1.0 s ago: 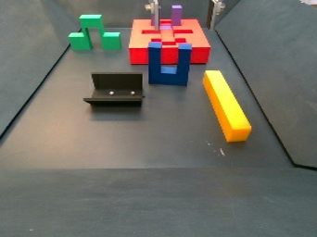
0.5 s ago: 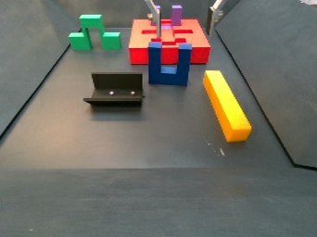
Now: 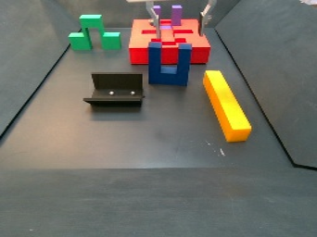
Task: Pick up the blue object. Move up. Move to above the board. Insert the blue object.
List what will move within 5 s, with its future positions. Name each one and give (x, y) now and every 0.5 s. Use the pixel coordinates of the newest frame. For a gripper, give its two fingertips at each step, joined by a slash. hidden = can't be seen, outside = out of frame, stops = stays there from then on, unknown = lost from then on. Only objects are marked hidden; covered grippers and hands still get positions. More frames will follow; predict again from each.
blue U-shaped block: (169, 64) (169, 64) (169, 64) (170, 64) (173, 64) (175, 58) (176, 42) (178, 26) (180, 9) hidden hidden
gripper: (158, 36)/(198, 34) (160, 40)/(196, 38) (166, 49)/(201, 48) (179, 54)/(195, 54) (179, 53)/(194, 54) (182, 53)/(197, 54) (182, 51)/(198, 51) (183, 33)/(200, 34) outside outside outside

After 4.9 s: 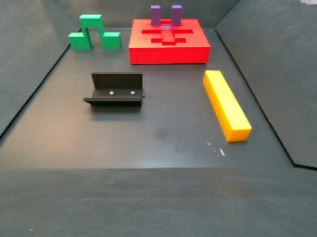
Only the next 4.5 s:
blue U-shaped block: hidden hidden hidden hidden (171, 9) (171, 20) (169, 24) (170, 23) (170, 25) (170, 26)
gripper: outside outside outside outside outside (175, 10)/(189, 10) (174, 11)/(188, 11) (175, 11)/(188, 11) (176, 12)/(189, 12) (176, 14)/(189, 14)

